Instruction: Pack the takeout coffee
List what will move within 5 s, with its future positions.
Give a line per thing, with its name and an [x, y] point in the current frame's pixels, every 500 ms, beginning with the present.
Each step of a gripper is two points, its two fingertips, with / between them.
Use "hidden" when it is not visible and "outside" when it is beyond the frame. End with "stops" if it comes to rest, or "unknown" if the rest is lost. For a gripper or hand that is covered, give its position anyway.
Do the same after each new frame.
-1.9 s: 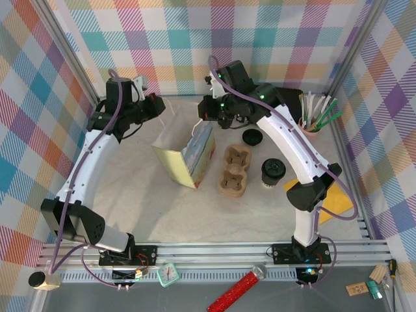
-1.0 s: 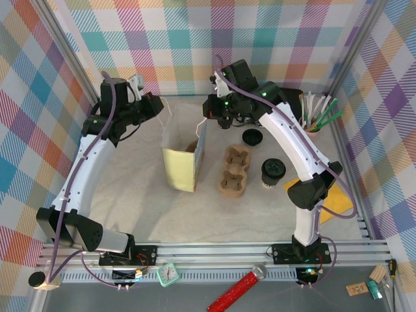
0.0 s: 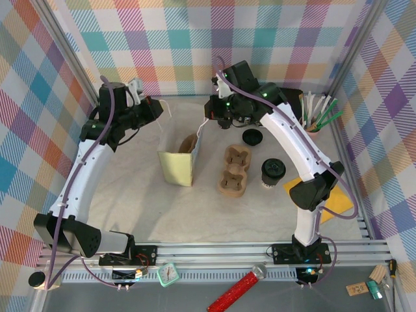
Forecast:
brown pulp cup carrier: [186, 153] [177, 161] [186, 159] [188, 154] [177, 159] [179, 163] [184, 162] [182, 156] [182, 154] [184, 157] [179, 159]
robot's right gripper: [206, 113]/[207, 113] [207, 116]/[208, 116] [209, 116]/[210, 116] [210, 115]/[211, 115] [211, 113]/[212, 113] [212, 110]/[212, 111] [213, 118]/[213, 118] [214, 115]/[215, 116] [212, 109]/[213, 109] [213, 114]/[213, 114] [209, 117]/[214, 118]

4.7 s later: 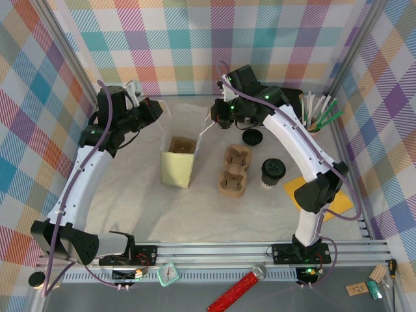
yellow-sided paper bag: [182, 144] [177, 148] [173, 150] [172, 150] [176, 149] [180, 147] [183, 147] stops
robot's left gripper: [162, 107]/[162, 107] [162, 108]/[162, 108] [158, 112]/[164, 109] [146, 121]/[155, 117] [150, 113]/[151, 113] [157, 114]/[158, 114] [162, 114]/[162, 114] [153, 123]/[171, 116] [145, 122]/[167, 114] [147, 113]/[172, 108] [160, 125]/[188, 126]
robot's right gripper: [213, 116]/[214, 116] [205, 117]/[216, 118] [196, 123]/[209, 124] [187, 123]/[194, 123] [191, 114]/[192, 114] [200, 118]/[200, 118] [205, 118]/[206, 118] [201, 125]/[223, 123] [215, 127]/[238, 127] [212, 119]/[236, 118] [213, 128]/[236, 126]

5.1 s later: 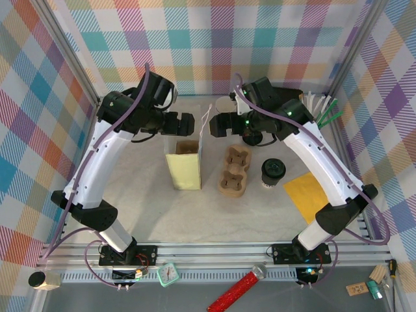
robot's left gripper: [160, 125]/[188, 127] [160, 126]/[188, 129] [160, 127]/[188, 129] [161, 131]/[188, 133] [160, 131]/[188, 133] [153, 129]/[182, 131] [150, 129]/[178, 131] [150, 126]/[178, 127] [160, 126]/[187, 129] stops
robot's right gripper: [213, 129]/[237, 127] [214, 129]/[237, 127] [214, 129]/[237, 127] [215, 128]/[239, 127] [224, 126]/[247, 127] [222, 126]/[243, 127] [211, 123]/[233, 124] [207, 123]/[228, 124] stops

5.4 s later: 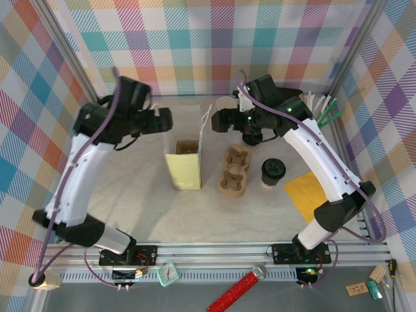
black lidded coffee cup: [272, 172] [272, 172] [272, 172] [272, 172] [272, 172] [273, 172] [273, 173] [272, 173] [272, 174] [271, 172] [271, 161]
robot's left gripper: [136, 123]/[165, 120] [128, 133]/[153, 124] [135, 136]/[159, 126] [137, 137]/[161, 127] [139, 137]/[163, 127] [141, 136]/[164, 127] stops
robot's right gripper: [215, 125]/[237, 126] [241, 141]/[265, 146] [265, 162]/[285, 167] [265, 162]/[285, 166] [265, 164]/[286, 168] [265, 167]/[284, 170] [264, 168]/[284, 170] [263, 168]/[283, 170] [264, 168]/[282, 170] [265, 167]/[282, 168] [265, 156]/[283, 158]

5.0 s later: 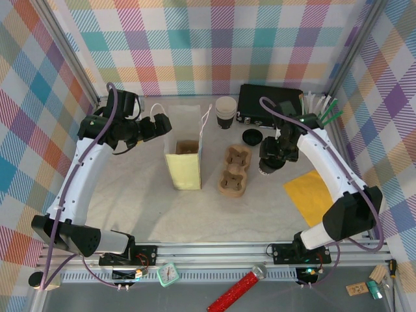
yellow-sided paper bag: [183, 147] [183, 147] [183, 147] [183, 147] [183, 147] [184, 147] [187, 147] [192, 148] [196, 148] stops
black lidded coffee cup: [271, 161] [270, 155] [269, 150] [263, 136] [244, 118] [235, 113] [229, 113] [220, 113] [211, 113] [222, 105] [214, 110]
robot's left gripper: [143, 137]/[166, 127] [145, 136]/[168, 127] [146, 136]/[168, 126] [146, 136]/[169, 126] [148, 133]/[168, 124] [156, 113]/[159, 112] [171, 110]/[171, 110] [179, 110]/[180, 110] [184, 110]/[184, 110] stops
robot's right gripper: [265, 156]/[282, 158] [266, 143]/[284, 146] [265, 141]/[283, 143] [264, 134]/[282, 137] [244, 110]/[261, 112] [237, 110]/[254, 111] [240, 107]/[257, 107] [234, 102]/[250, 104] [216, 110]/[231, 110] [227, 104]/[243, 104] [219, 108]/[235, 107]

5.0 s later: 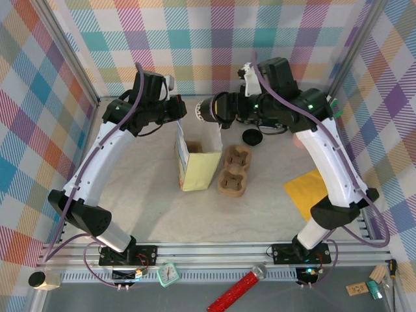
yellow-sided paper bag: [198, 149] [198, 149] [199, 150] [199, 151] [200, 153] [201, 154] [201, 155] [201, 156] [202, 156] stops
black lidded coffee cup: [214, 110] [208, 127] [205, 138] [206, 139] [206, 140] [205, 144] [205, 147] [205, 149] [205, 151] [206, 153] [208, 156]
robot's left gripper: [184, 110]/[184, 110] [186, 109]/[186, 109] [188, 110]/[188, 110] [192, 112]/[192, 112] [194, 112]/[194, 112] [195, 114]/[195, 114] [193, 115]/[193, 115] [193, 116]/[194, 116] [194, 116]/[194, 116] [193, 119]/[193, 119] [193, 120]/[193, 120]
robot's right gripper: [218, 108]/[234, 108] [208, 126]/[224, 125] [204, 137]/[219, 135] [201, 134]/[217, 133] [201, 136]/[217, 136] [200, 141]/[216, 140] [199, 143]/[215, 143] [198, 147]/[214, 148] [198, 149]/[215, 150] [199, 152]/[215, 152] [200, 154]/[216, 154]

